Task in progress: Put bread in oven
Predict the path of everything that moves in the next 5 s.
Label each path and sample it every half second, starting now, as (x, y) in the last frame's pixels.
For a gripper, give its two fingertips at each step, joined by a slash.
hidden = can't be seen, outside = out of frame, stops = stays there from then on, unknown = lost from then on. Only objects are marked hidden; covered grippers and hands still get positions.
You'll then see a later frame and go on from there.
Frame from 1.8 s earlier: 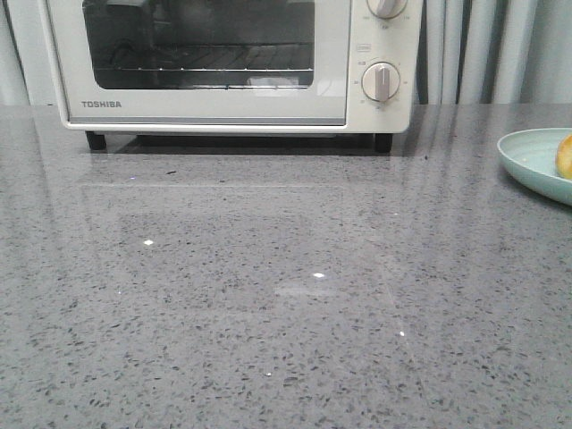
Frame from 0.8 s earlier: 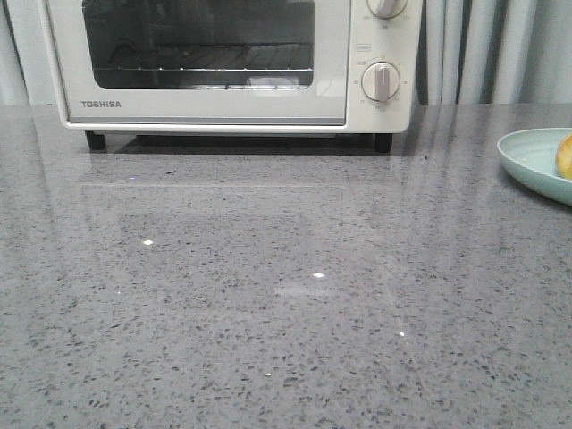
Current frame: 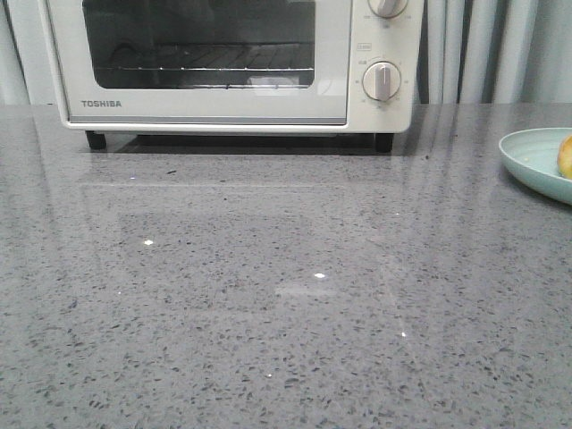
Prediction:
toaster oven door with glass window: (200, 52) (200, 52) (200, 52) (200, 52) (200, 52) (200, 52) (200, 52) (199, 54) (189, 117) (184, 158) (184, 158)

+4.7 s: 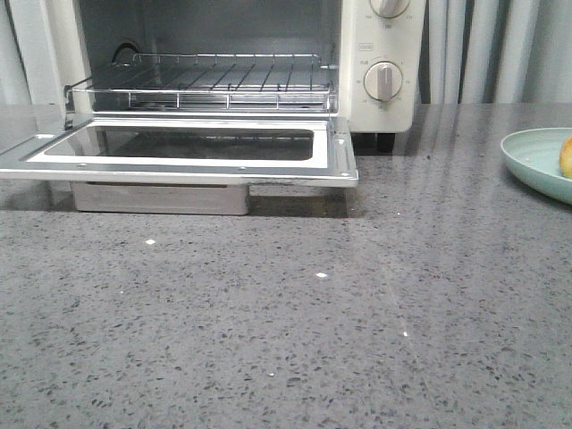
golden croissant bread: (567, 156) (567, 156) (567, 156) (568, 155) (569, 153) (562, 123) (545, 49) (509, 4) (371, 8) (263, 19) (221, 32)

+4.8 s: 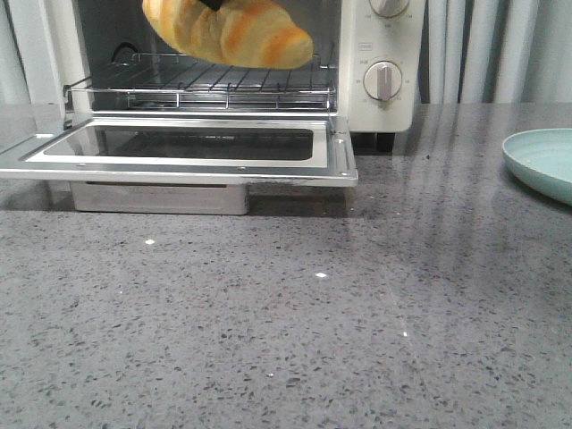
golden croissant bread: (225, 30) (215, 33) (209, 40) (219, 55) (223, 61) stops
black robot gripper: (215, 10)/(172, 3) (208, 17)/(163, 8) (199, 25)/(154, 15) (190, 37)/(146, 18) outside outside outside outside outside outside outside

